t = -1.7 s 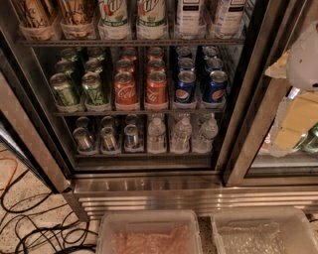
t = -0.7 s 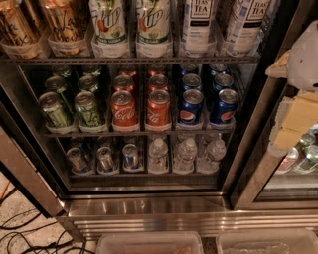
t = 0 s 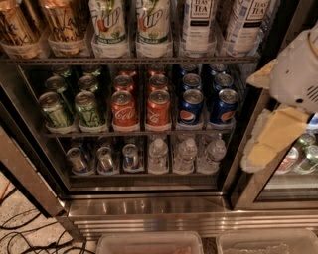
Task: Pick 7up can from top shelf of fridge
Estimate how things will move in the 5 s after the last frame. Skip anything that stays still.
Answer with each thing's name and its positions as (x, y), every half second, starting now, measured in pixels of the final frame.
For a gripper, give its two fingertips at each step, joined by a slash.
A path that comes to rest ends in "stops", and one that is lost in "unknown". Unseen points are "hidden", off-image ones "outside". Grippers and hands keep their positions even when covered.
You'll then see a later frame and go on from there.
robot gripper with yellow fingers: (246, 168)/(247, 81) (201, 179)/(217, 94) (163, 203)/(194, 117) (138, 222)/(179, 135) (134, 218)/(177, 134) (132, 204)/(176, 121) (130, 190)/(174, 109) (125, 175)/(172, 91) (121, 174)/(169, 89) (111, 156)/(161, 76) (106, 150)/(159, 71)

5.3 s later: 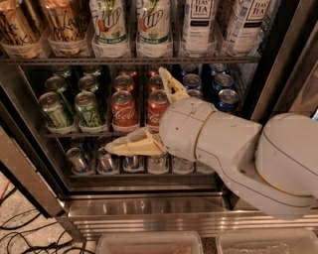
robot gripper with yellow fingers: (106, 148)/(161, 69) (102, 141)/(164, 62) (100, 136)/(170, 59) (103, 132)/(178, 57) (114, 126)/(189, 54) (125, 120)/(200, 50) (131, 116)/(205, 52) (134, 113)/(205, 58) (138, 110)/(206, 64) (127, 107)/(197, 57) (100, 99)/(179, 34)

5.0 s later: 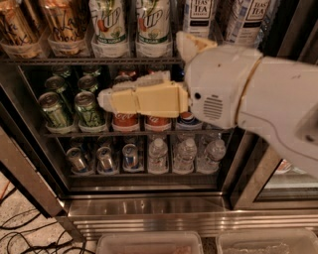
robot gripper with yellow fingers: (100, 99)/(179, 34) (107, 101)/(183, 38) (109, 97)/(187, 33) (113, 94)/(193, 30) (120, 95)/(199, 34) (128, 95)/(205, 39) (131, 93)/(202, 42) (132, 90)/(196, 43) (132, 86)/(190, 45) (146, 72)/(175, 52) (139, 80)/(183, 48)

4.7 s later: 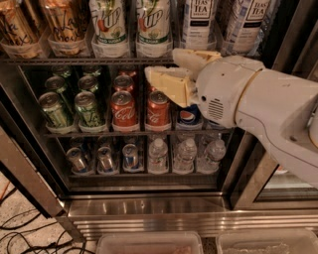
robot gripper with yellow fingers: (146, 71)/(174, 53) (135, 84)/(187, 46) (132, 82)/(188, 41) (131, 75)/(184, 37) (132, 71)/(188, 34) (135, 65)/(190, 31) (135, 58)/(187, 24) (129, 54)/(180, 20) (125, 51)/(176, 19) (124, 44)/(174, 15) (124, 42)/(173, 15)

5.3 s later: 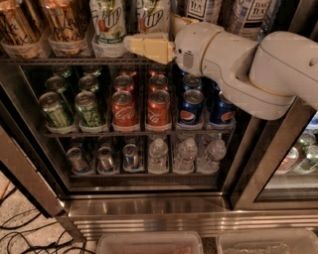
white 7up can: (154, 24) (154, 24) (154, 24) (153, 24) (153, 23) (153, 22) (153, 20) (153, 14) (152, 8) (151, 11) (150, 22)
robot gripper with yellow fingers: (125, 42)/(172, 15) (124, 41)/(172, 15) (124, 40)/(171, 14) (125, 38)/(168, 15) (133, 33)/(162, 16) (133, 31)/(163, 15) (133, 29)/(163, 13) (133, 20)/(164, 6) (131, 12)/(165, 0) (130, 15)/(164, 3) (128, 29)/(164, 13)

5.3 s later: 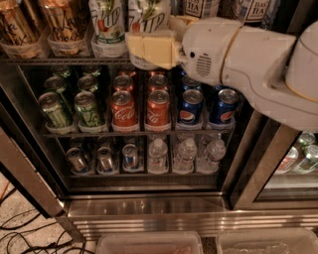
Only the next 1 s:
white 7up can: (149, 29) (154, 46) (158, 63)
robot gripper with yellow fingers: (127, 38)/(164, 19) (132, 57)/(169, 37) (138, 75)/(173, 55)

